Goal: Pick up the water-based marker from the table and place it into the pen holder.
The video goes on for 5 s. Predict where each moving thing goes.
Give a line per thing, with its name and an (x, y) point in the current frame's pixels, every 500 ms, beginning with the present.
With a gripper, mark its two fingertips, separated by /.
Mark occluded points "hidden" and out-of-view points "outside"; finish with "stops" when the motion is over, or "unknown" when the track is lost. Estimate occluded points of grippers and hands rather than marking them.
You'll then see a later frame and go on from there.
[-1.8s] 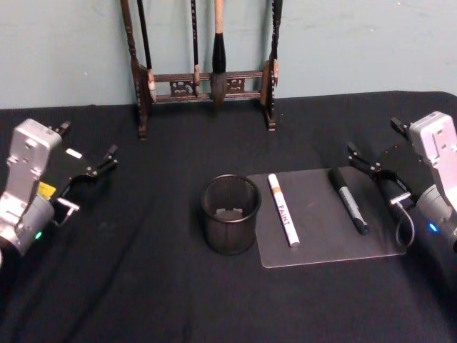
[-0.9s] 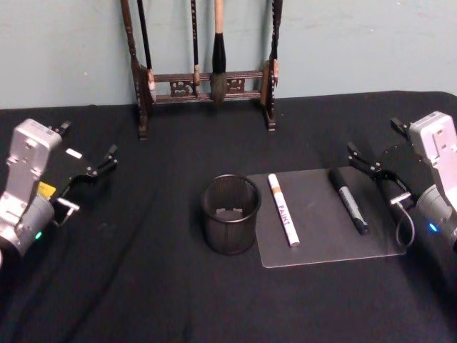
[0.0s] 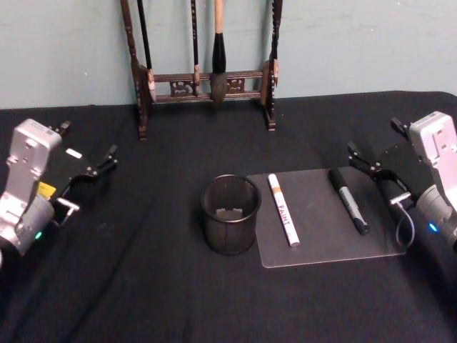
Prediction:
robot's right gripper: (353, 149)/(395, 126) (353, 149)/(395, 126) (346, 152)/(387, 128) (337, 165)/(376, 145) (329, 180)/(366, 161) (326, 191)/(362, 174) (324, 195)/(360, 179) (322, 202)/(357, 185) (322, 203)/(357, 187) (324, 201)/(353, 188) (333, 197)/(346, 191)

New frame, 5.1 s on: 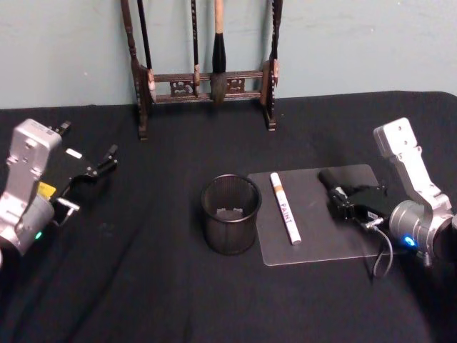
black and grey marker: (345, 198) (343, 197) (333, 162) (301, 130) (256, 134) (238, 147) (227, 160) (221, 169) (219, 173) (220, 177) (221, 187)
robot's right gripper: (335, 197)/(345, 192) (335, 195)/(343, 191) (326, 156)/(335, 151) (288, 121)/(297, 115) (244, 132)/(251, 127) (227, 147)/(233, 142) (216, 160)/(222, 155) (212, 169)/(219, 163) (210, 172)/(217, 166) (206, 174)/(219, 162) (199, 180)/(226, 155)

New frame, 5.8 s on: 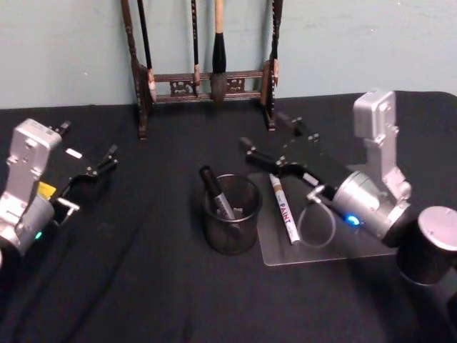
robot's right gripper: (246, 145)/(282, 122) (279, 159)/(316, 138) (275, 187)/(310, 167) (270, 192)/(305, 174) (265, 200)/(299, 181) (263, 204)/(297, 184) (263, 207)/(296, 187) (263, 210)/(296, 190) (263, 210)/(296, 190) (267, 207)/(291, 192) (275, 202)/(284, 197)

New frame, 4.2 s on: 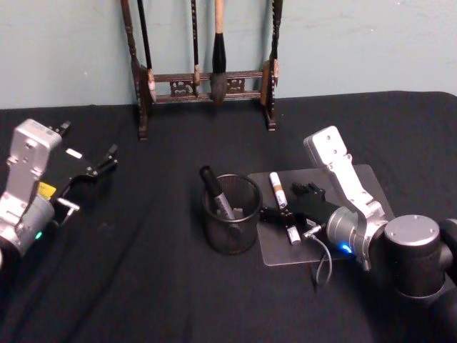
white paint marker: (285, 209) (284, 208) (284, 204) (285, 194) (286, 152) (256, 131) (229, 148) (224, 160) (222, 167) (226, 189) (228, 201)
robot's right gripper: (263, 209)/(295, 190) (270, 205)/(288, 194) (277, 202)/(283, 198) (277, 193)/(283, 190) (278, 145)/(285, 141) (248, 124)/(254, 120) (221, 142)/(227, 138) (215, 156)/(221, 151) (213, 162)/(219, 158) (212, 162)/(221, 156) (203, 166)/(227, 149)

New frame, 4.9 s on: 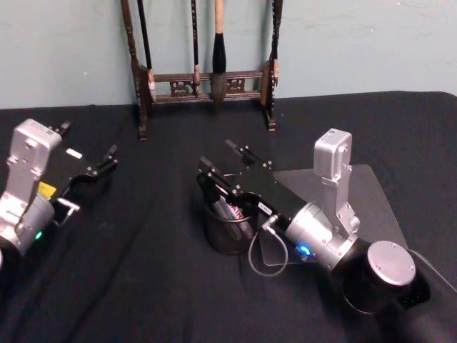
robot's right gripper: (204, 165)/(226, 150) (202, 168)/(236, 144) (259, 139)/(297, 118) (306, 153)/(346, 131) (307, 161)/(347, 139) stops

